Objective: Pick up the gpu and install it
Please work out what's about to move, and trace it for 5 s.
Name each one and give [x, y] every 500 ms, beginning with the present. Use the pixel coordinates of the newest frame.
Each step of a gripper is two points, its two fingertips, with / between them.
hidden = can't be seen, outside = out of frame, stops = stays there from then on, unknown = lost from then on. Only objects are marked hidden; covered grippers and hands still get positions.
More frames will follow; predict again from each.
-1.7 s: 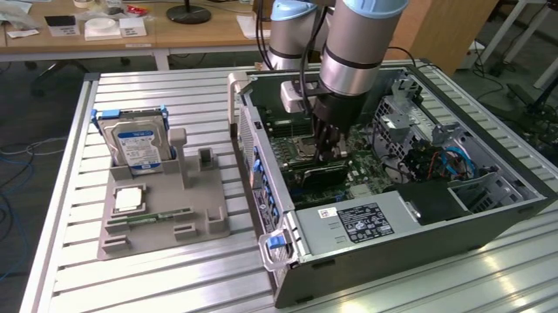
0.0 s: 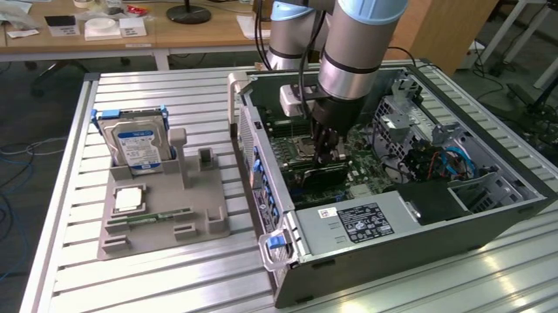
gripper: [318, 167]/[318, 167] [317, 167]/[317, 167] [317, 168]/[317, 168] [317, 168]/[317, 168] [317, 168]/[317, 168] [317, 168]/[317, 169] [317, 168]/[317, 169] [317, 166]/[317, 166] [319, 161]/[319, 161] [321, 155]/[321, 155] [322, 149]/[322, 149]

